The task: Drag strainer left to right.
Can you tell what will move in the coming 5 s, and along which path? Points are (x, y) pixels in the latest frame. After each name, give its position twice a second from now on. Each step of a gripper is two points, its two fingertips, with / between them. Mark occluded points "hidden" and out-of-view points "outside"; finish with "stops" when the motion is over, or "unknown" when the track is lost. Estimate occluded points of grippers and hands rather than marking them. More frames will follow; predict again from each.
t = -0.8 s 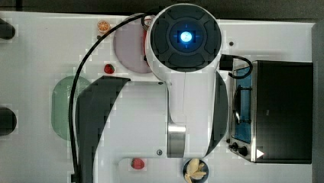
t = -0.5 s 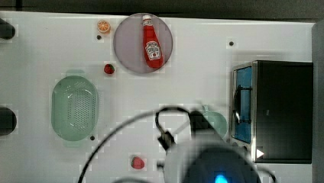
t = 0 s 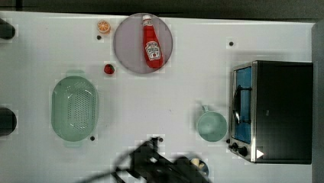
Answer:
green oval strainer: (74, 108) (74, 108) (74, 108) (74, 108) (75, 109) (79, 111) (87, 110) (99, 109) (114, 108) (131, 108) (148, 107)
gripper: (185, 181)/(153, 148) (94, 136)/(69, 116) (75, 137)/(63, 116) (76, 128)/(71, 106) (90, 129)/(89, 109) (88, 124)/(87, 103) (101, 119)/(101, 99) (115, 120)/(117, 99) (133, 119)/(133, 98) (147, 117)/(148, 97) (163, 114)/(164, 94)

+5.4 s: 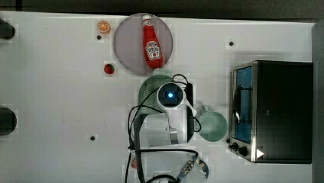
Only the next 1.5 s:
green oval strainer: (160, 107) (169, 108) (174, 108) (174, 108)
gripper: (174, 116)/(174, 96) (182, 117)/(182, 97) (190, 117)/(190, 97) (191, 114)/(182, 94)

